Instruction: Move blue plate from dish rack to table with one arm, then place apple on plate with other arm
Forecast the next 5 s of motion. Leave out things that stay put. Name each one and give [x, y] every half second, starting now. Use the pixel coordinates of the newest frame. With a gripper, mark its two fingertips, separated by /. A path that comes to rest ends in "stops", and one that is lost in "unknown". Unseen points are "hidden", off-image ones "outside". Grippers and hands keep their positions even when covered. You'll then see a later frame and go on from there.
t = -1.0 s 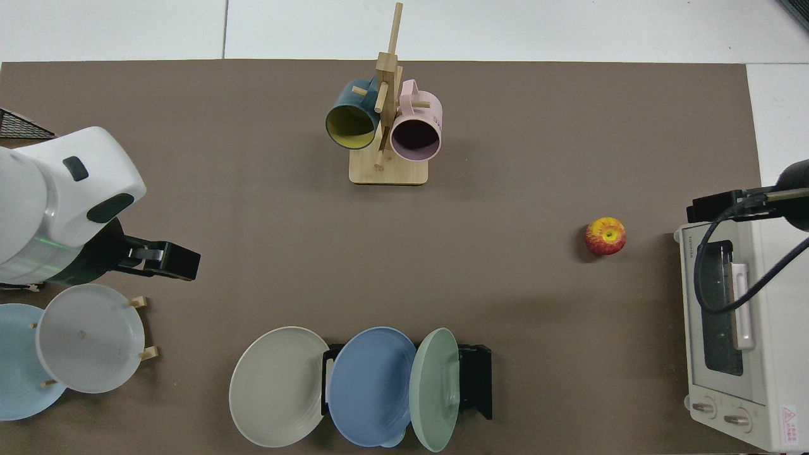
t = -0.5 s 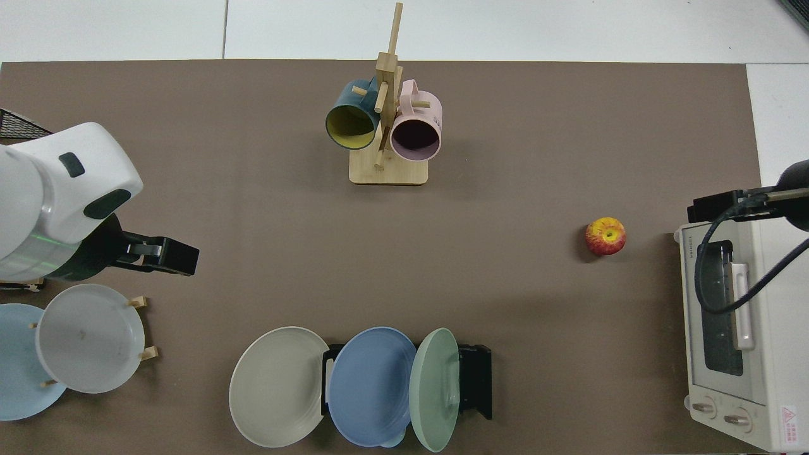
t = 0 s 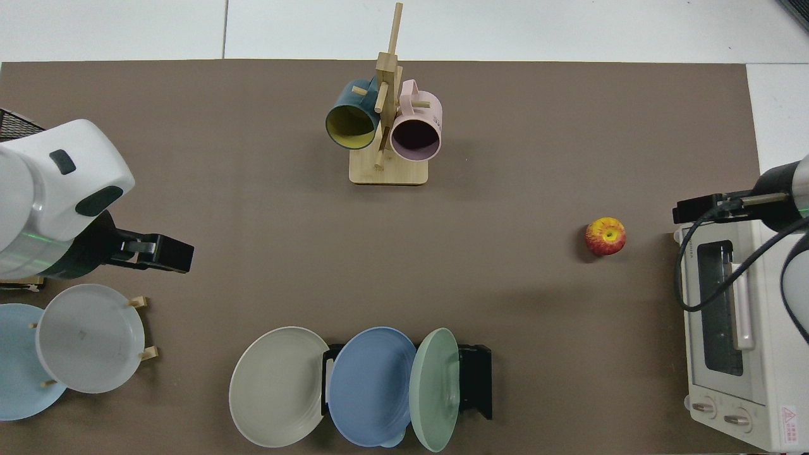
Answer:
blue plate: [374, 387] [374, 387] [374, 387] [374, 387] [374, 387] [370, 381] [361, 365] [344, 325] [343, 269] [361, 236] [379, 250]
red and yellow apple: [605, 236] [605, 236] [605, 236] [605, 236] [605, 236] [610, 228] [621, 207] [618, 194] [617, 196] [609, 210] [572, 219]
left gripper: [193, 249]/[190, 269] [234, 270]/[230, 289] [326, 324]/[321, 339] [348, 349]/[344, 364] [370, 369]/[366, 381] [370, 369]/[366, 382] [351, 349]/[347, 362] [321, 303]/[319, 317] [311, 248]/[310, 261] [327, 222]/[326, 232] [347, 229]/[345, 241]
right gripper: [674, 206]/[676, 222] [617, 211]/[620, 227] [591, 214]/[597, 231] [596, 219]/[605, 243] [598, 222]/[608, 249] [601, 214]/[611, 242] [610, 193]/[620, 220] [608, 180]/[617, 206] [606, 183]/[613, 209] [598, 197]/[604, 222] [560, 208]/[565, 232]

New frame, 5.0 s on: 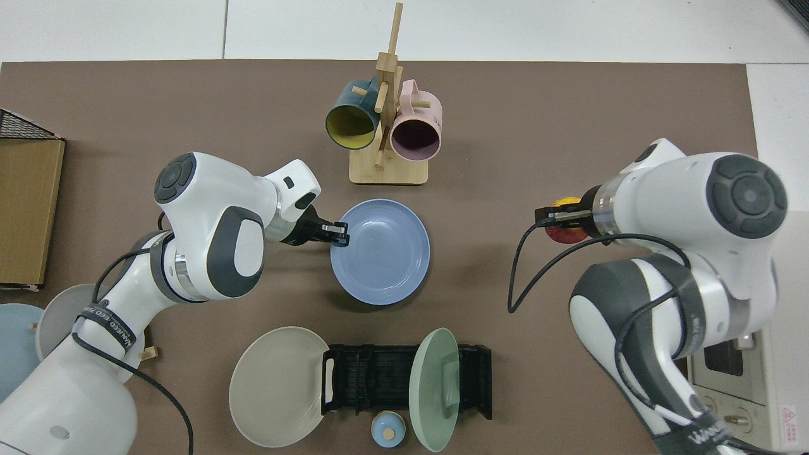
red and yellow apple: [569, 220] [526, 229] [456, 240] [398, 239] [374, 249] stops
left gripper: [349, 230]/[346, 241] [350, 222]/[346, 235] [320, 213]/[315, 227] [246, 235]/[241, 253] [203, 243]/[198, 262] [192, 227]/[187, 246] [183, 225]/[178, 244] [159, 228]/[155, 248] [153, 229]/[149, 249] stops
right gripper: [557, 209]/[562, 233] [516, 216]/[518, 242] [448, 227]/[445, 251] [396, 227]/[387, 251] [374, 235]/[364, 260] [374, 231]/[363, 263] [385, 212]/[378, 227] [491, 207]/[488, 223] [584, 223]/[587, 241] [644, 230]/[648, 248] [669, 231]/[673, 249]

